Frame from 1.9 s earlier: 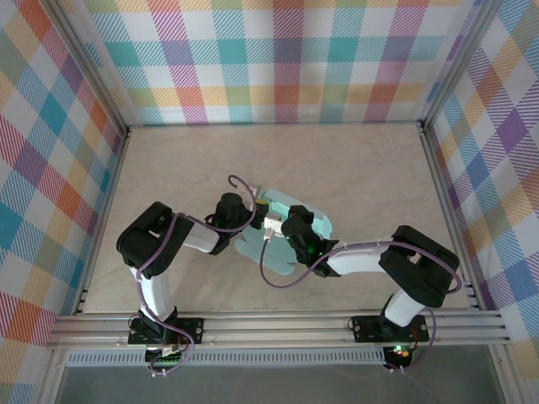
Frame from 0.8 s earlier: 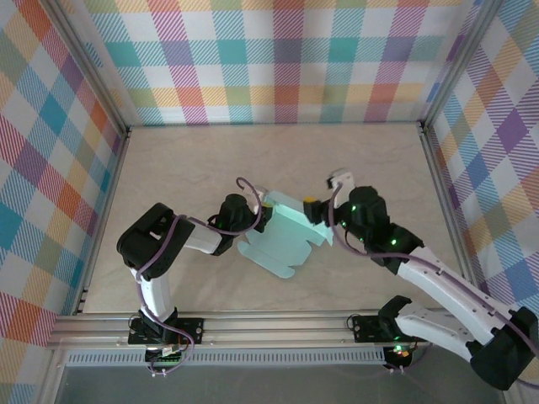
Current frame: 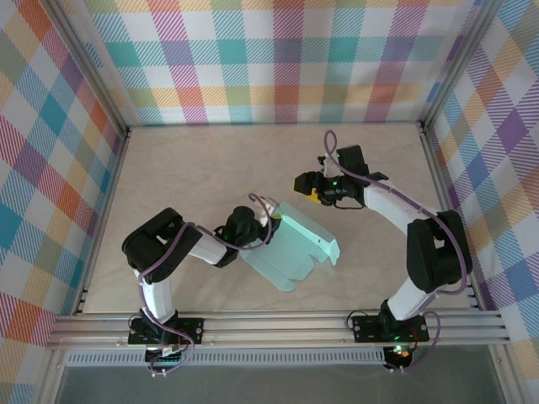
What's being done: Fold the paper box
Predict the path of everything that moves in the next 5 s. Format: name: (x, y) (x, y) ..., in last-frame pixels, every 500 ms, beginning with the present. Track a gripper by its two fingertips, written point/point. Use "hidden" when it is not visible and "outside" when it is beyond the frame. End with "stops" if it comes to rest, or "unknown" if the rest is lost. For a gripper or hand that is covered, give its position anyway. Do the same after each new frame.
robot's right gripper: (292, 189)/(305, 196) (279, 200)/(290, 206) (282, 205)/(289, 209) (283, 206)/(289, 209) (283, 205)/(289, 208) (282, 203)/(288, 207) (282, 205)/(288, 208) (279, 209)/(286, 210) (279, 207)/(286, 209) stops

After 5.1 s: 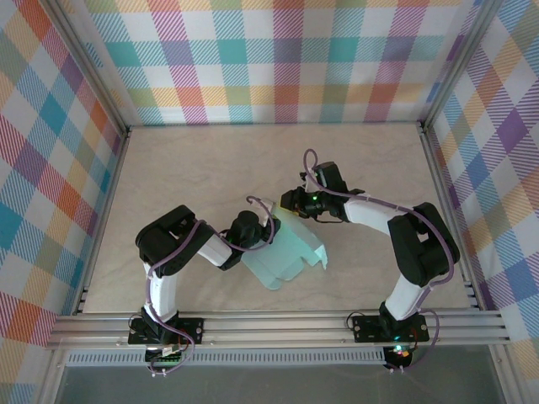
mint green paper box: (282, 244) (279, 245) (285, 245) (283, 241) (289, 223) (292, 208) (296, 194) (299, 186) (299, 188) (300, 190) (301, 193)
robot's left gripper: (272, 213)/(278, 216) (265, 211)/(275, 216) (271, 216)/(272, 216) (269, 214)/(269, 214) (269, 204)/(269, 204) (272, 190)/(272, 190) (275, 191)/(275, 190) (281, 189)/(281, 189) stops
robot's right gripper: (279, 206)/(284, 209) (278, 208)/(283, 212) (278, 208)/(283, 211) (277, 205)/(291, 212) (314, 174)/(335, 180) (334, 191)/(355, 199) (330, 181)/(342, 191) (323, 173)/(328, 183) (319, 177)/(323, 186) (319, 177)/(321, 182) (318, 182)/(320, 188)

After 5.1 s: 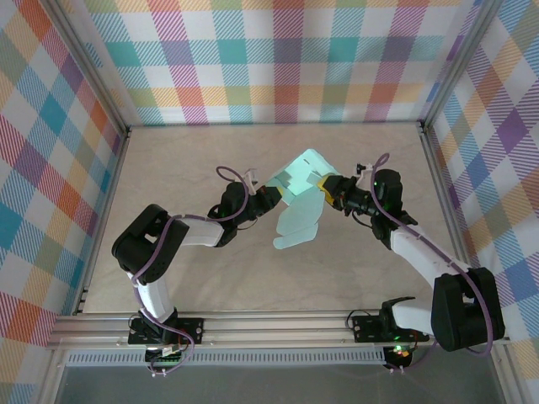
mint green paper box: (302, 194) (302, 195) (297, 196) (290, 197) (284, 198) (280, 199) stops
robot's left gripper: (281, 191)/(282, 191) (281, 191)/(281, 191) (280, 191)/(280, 191) (280, 191)/(280, 191) (259, 186)/(259, 186) (251, 187)/(251, 187) (250, 186)/(250, 186) (250, 189)/(250, 188) (251, 188)/(251, 188) (257, 185)/(257, 185) (256, 186)/(256, 186)
robot's right gripper: (319, 183)/(320, 188) (319, 187)/(319, 190) (319, 188)/(320, 190) (319, 184)/(323, 195) (331, 156)/(343, 165) (285, 145)/(302, 149) (280, 162)/(294, 165) (280, 165)/(294, 169) (288, 169)/(308, 176) (295, 153)/(314, 161) (290, 151)/(309, 158)

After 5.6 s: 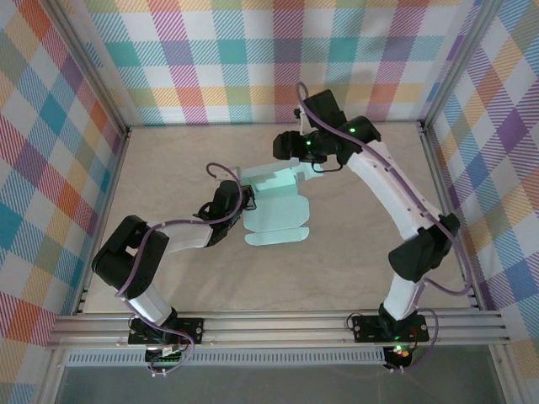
robot's left gripper: (248, 187)/(248, 187) (248, 187)/(248, 187) (248, 187)/(248, 187) (247, 189)/(247, 189) (246, 189)/(247, 189) (247, 189)/(247, 189) (251, 195)/(251, 195) (258, 192)/(258, 192) (257, 190)/(257, 190) (257, 189)/(258, 189) (262, 192)/(262, 192)
robot's right gripper: (279, 151)/(300, 153) (277, 168)/(294, 169) (277, 170)/(286, 170) (279, 171)/(283, 172) (280, 170)/(281, 171) (277, 171)/(286, 172) (326, 154)/(342, 161) (324, 165)/(337, 170) (307, 178)/(318, 180) (294, 185)/(304, 184) (292, 189)/(302, 186)

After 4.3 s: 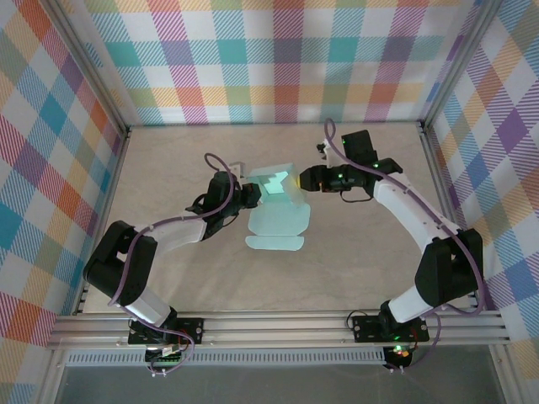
mint green paper box: (277, 205) (279, 205) (281, 205) (284, 205) (286, 206) (287, 206) (288, 206) (290, 207) (290, 207) (285, 211) (277, 220)
robot's left gripper: (257, 188)/(257, 188) (260, 191)/(260, 191) (262, 193)/(263, 193) (262, 193)/(262, 193) (262, 196)/(262, 196) (262, 198)/(262, 198) (263, 197)/(263, 197) (262, 198)/(262, 198) (263, 197)/(263, 197) stops
robot's right gripper: (298, 184)/(308, 184) (291, 187)/(301, 185) (295, 187)/(304, 184) (297, 185)/(304, 182) (302, 182)/(305, 181) (302, 182)/(306, 180) (305, 181)/(308, 179) (305, 177)/(306, 176) (306, 177)/(307, 176) (296, 181)/(310, 173) (286, 188)/(312, 175)

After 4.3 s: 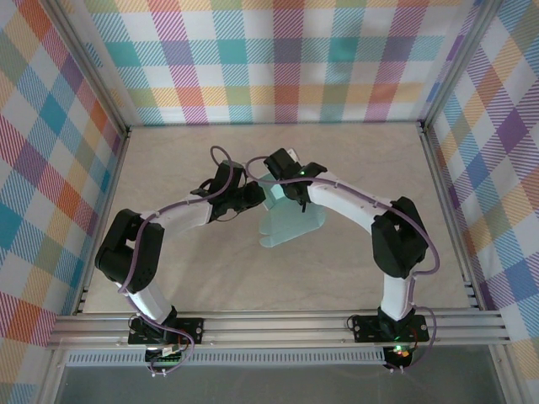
mint green paper box: (288, 208) (280, 216) (272, 225) (264, 233) (247, 237) (243, 231) (243, 231) (243, 231) (243, 230) (243, 230) (246, 226)
robot's left gripper: (264, 196)/(264, 196) (265, 193)/(265, 193) (263, 197)/(263, 197) (246, 214)/(246, 214) (229, 222)/(229, 223) (223, 223)/(223, 223) (222, 221)/(227, 224) (215, 204)/(231, 211) (171, 192)/(205, 194) (137, 232)/(172, 222) (140, 233)/(174, 223)
robot's right gripper: (300, 181)/(309, 175) (287, 187)/(311, 173) (296, 180)/(324, 171) (307, 182)/(333, 178) (307, 186)/(333, 182) (312, 191)/(338, 188) (313, 189)/(339, 186) (313, 190)/(339, 187) (307, 191)/(333, 188) (268, 201)/(288, 191) (248, 211)/(261, 202)

